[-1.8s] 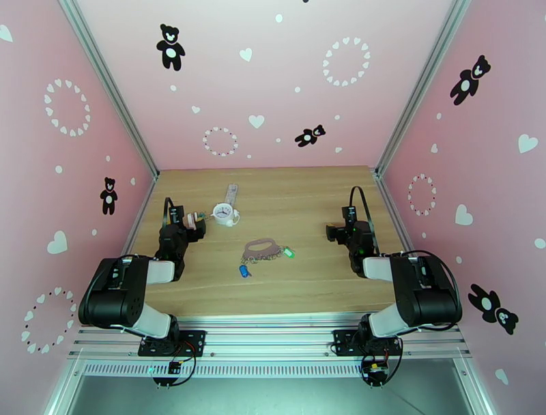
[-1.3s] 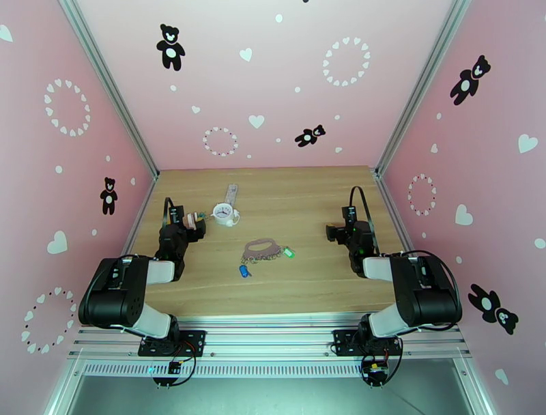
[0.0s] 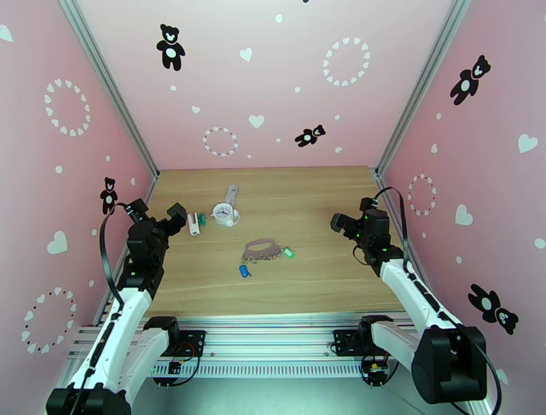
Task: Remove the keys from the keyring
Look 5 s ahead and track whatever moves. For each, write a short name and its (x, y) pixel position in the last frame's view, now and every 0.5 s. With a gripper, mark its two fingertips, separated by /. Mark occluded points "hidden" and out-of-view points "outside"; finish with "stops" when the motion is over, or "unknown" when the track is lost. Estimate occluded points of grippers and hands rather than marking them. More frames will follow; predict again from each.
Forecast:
key with green tag: (288, 252) (288, 252) (288, 252) (288, 252) (288, 252) (287, 252) (286, 253) (285, 253) (283, 250) (281, 243) (281, 233)
key with blue tag: (245, 271) (245, 271) (245, 271) (245, 271) (245, 271) (245, 271) (245, 271) (244, 270) (243, 270) (244, 269) (262, 261)
left gripper: (183, 225)/(179, 211) (237, 231)/(235, 222) (276, 247)/(279, 239) (281, 251)/(287, 244) (280, 253)/(287, 248) (280, 254)/(285, 249) (280, 254)/(283, 251) (279, 254)/(280, 252) (277, 250)/(278, 248) (275, 242)/(277, 240) (275, 232)/(277, 230)
right gripper: (333, 228)/(335, 219) (316, 244)/(318, 235) (310, 252)/(311, 244) (309, 254)/(311, 244) (308, 254)/(310, 245) (308, 254)/(310, 245) (308, 254)/(309, 245) (308, 254)/(309, 245) (307, 254)/(308, 245) (307, 253)/(308, 244) (304, 247)/(303, 239)

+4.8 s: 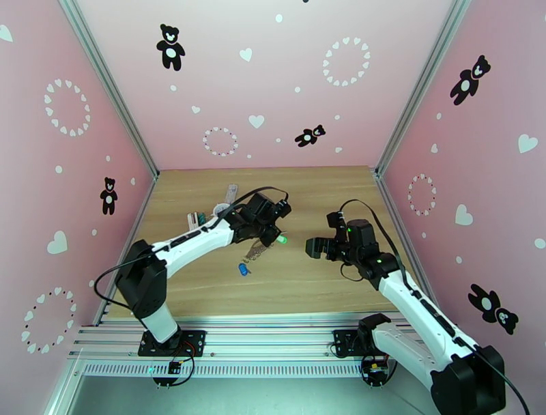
grey metal key holder plate with rings: (258, 244) (277, 235) (280, 237) (280, 236) (284, 237) (284, 233) (285, 238) (293, 239) (301, 237) (300, 237) (306, 234)
key with green tag: (281, 238) (282, 225) (285, 223) (285, 220) (286, 221) (286, 220) (296, 222) (300, 222) stops
key with blue tag: (244, 269) (290, 249) (277, 258) (272, 256) (279, 250) (280, 250) (277, 259) (285, 256) (297, 251) (290, 249) (300, 250)
left gripper: (275, 237)/(276, 235) (276, 225)/(277, 224) (279, 222)/(281, 220) (280, 219)/(282, 217) (281, 217)/(283, 215) (282, 216)/(283, 214) (273, 221)/(267, 214) (280, 228)/(270, 218) (292, 234)/(279, 223) (299, 237)/(287, 225) (300, 230)/(288, 219)
right gripper: (307, 252)/(307, 243) (299, 241)/(298, 231) (291, 230)/(289, 222) (288, 225)/(287, 218) (285, 220)/(285, 215) (286, 217)/(286, 215) (292, 218)/(292, 216) (296, 219)/(296, 217) (299, 219)/(299, 217) stops

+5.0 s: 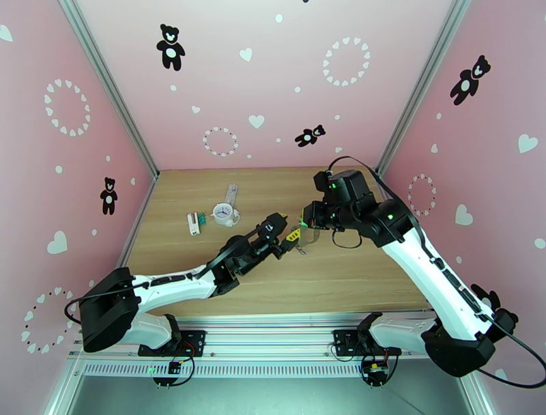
grey metal key holder plate with rings: (306, 234) (292, 237) (297, 237) (302, 236) (299, 237) (299, 237) (284, 237) (284, 250) (288, 250) (288, 248) (289, 244)
key with green tag: (304, 223) (304, 222) (304, 221) (305, 219) (305, 219) (302, 224) (285, 233) (282, 242) (285, 244) (288, 245) (291, 243)
key with blue tag: (300, 250) (281, 255) (284, 251) (299, 244) (286, 251) (295, 247) (274, 245) (275, 269) (281, 268) (276, 251) (280, 260)
left gripper: (300, 230)/(288, 219) (304, 225)/(292, 217) (302, 224)/(294, 217) (302, 221)/(298, 217) (301, 220)/(299, 218) (298, 220)/(297, 219) (284, 223)/(284, 222) (283, 236)/(283, 234) (287, 237)/(287, 235) stops
right gripper: (301, 219)/(301, 218) (301, 219)/(301, 217) (301, 218)/(301, 216) (303, 217)/(303, 215) (304, 218)/(304, 215) (304, 225)/(304, 215) (298, 232)/(303, 223) (291, 236)/(293, 227) stops

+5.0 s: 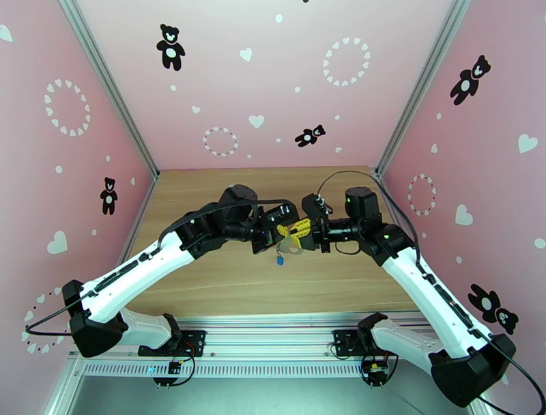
grey metal key holder plate with rings: (289, 244) (292, 257) (292, 254) (292, 251) (291, 248) (289, 244) (282, 237) (279, 235) (281, 237) (283, 238) (284, 244)
key with green tag: (291, 243) (289, 243) (292, 240) (294, 238) (295, 236) (292, 234) (287, 231) (286, 231) (287, 232) stops
key with blue tag: (280, 260) (293, 279) (292, 276) (290, 273) (290, 270) (292, 269) (281, 255) (275, 246) (279, 248) (283, 252) (283, 264)
left gripper: (288, 236)/(288, 234) (289, 239)/(289, 237) (289, 238)/(286, 233) (289, 238)/(284, 230) (288, 235)/(281, 226) (282, 224)/(278, 215) (280, 223)/(277, 215) (282, 225)/(280, 218) (284, 224)/(282, 218) (286, 224)/(284, 218) (287, 223)/(287, 221)
right gripper: (289, 235)/(290, 230) (291, 235)/(292, 232) (291, 231)/(292, 229) (292, 227)/(292, 225) (291, 223)/(291, 222) (287, 221)/(287, 219) (284, 218)/(284, 217) (284, 217)/(284, 216) (285, 218)/(285, 216) stops

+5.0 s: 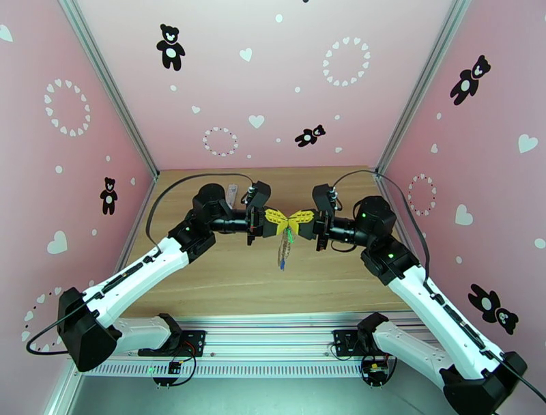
key with blue tag: (282, 265) (288, 261) (282, 256) (282, 253) (283, 251) (280, 249) (277, 247) (274, 245) (274, 250) (274, 254) (275, 259)
right gripper: (288, 221)/(288, 219) (288, 224)/(288, 222) (295, 232)/(305, 217) (289, 235)/(302, 215) (281, 237)/(295, 213) (281, 236)/(294, 211) (282, 235)/(294, 210) (282, 234)/(293, 209) (283, 230)/(292, 211) (284, 227)/(291, 214) (285, 224)/(290, 216)

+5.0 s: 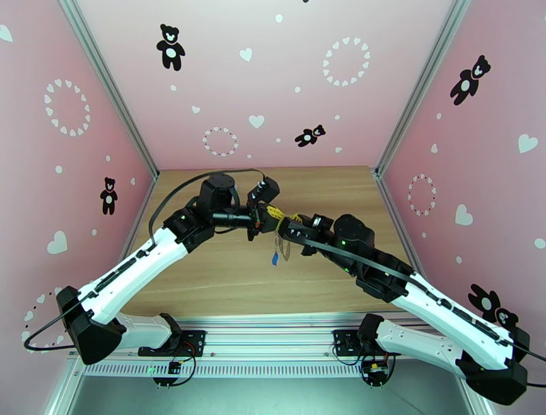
key with green tag: (288, 231) (290, 230) (291, 231) (291, 230) (292, 231) (294, 238) stops
key with blue tag: (275, 259) (283, 258) (285, 255) (281, 258) (289, 257) (293, 258) (286, 263) (287, 267) (288, 264) stops
left gripper: (286, 218)/(286, 216) (285, 220)/(285, 219) (279, 234)/(272, 217) (287, 238)/(273, 218) (288, 234)/(274, 218) (286, 237)/(274, 225) (289, 240)/(277, 228) (291, 240)/(281, 231) (291, 238)/(283, 231) (291, 236)/(285, 231) (292, 234)/(290, 232)
right gripper: (285, 224)/(290, 216) (288, 220)/(288, 219) (288, 222)/(289, 221) (288, 222)/(289, 220) (288, 225)/(289, 223) (290, 232)/(291, 231) stops

